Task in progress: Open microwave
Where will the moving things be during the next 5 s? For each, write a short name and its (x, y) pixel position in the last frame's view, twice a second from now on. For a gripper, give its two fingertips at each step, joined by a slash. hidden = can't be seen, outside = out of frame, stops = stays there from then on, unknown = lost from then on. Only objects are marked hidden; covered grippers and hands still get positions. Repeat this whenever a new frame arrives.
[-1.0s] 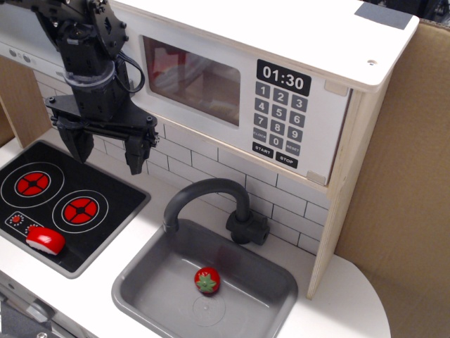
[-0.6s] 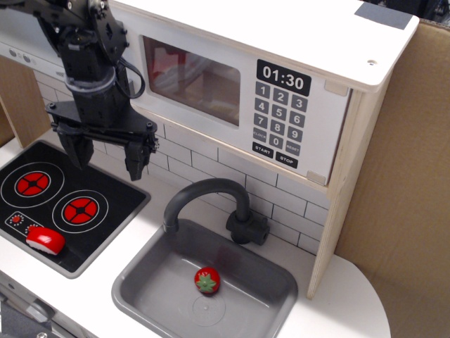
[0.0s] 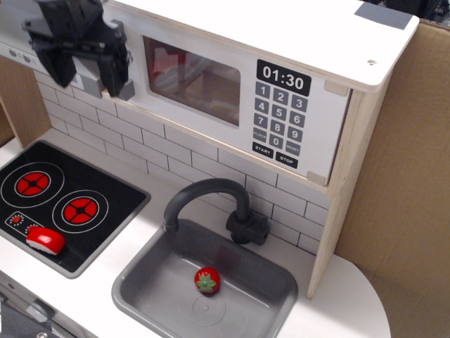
white microwave door: (221, 94) (221, 94) (221, 94) (221, 94) (219, 95) (210, 108) (203, 114) (203, 114) (203, 114) (201, 119) (193, 144)
black robot gripper: (63, 87)/(115, 96) (67, 73)/(116, 83) (82, 63)/(127, 75) (94, 64)/(114, 71) (93, 68)/(108, 73) (64, 88)/(84, 93) (35, 66)/(80, 67) (66, 6)/(118, 14) (56, 37)/(108, 40) (66, 65)/(118, 74) (86, 113)/(139, 127)

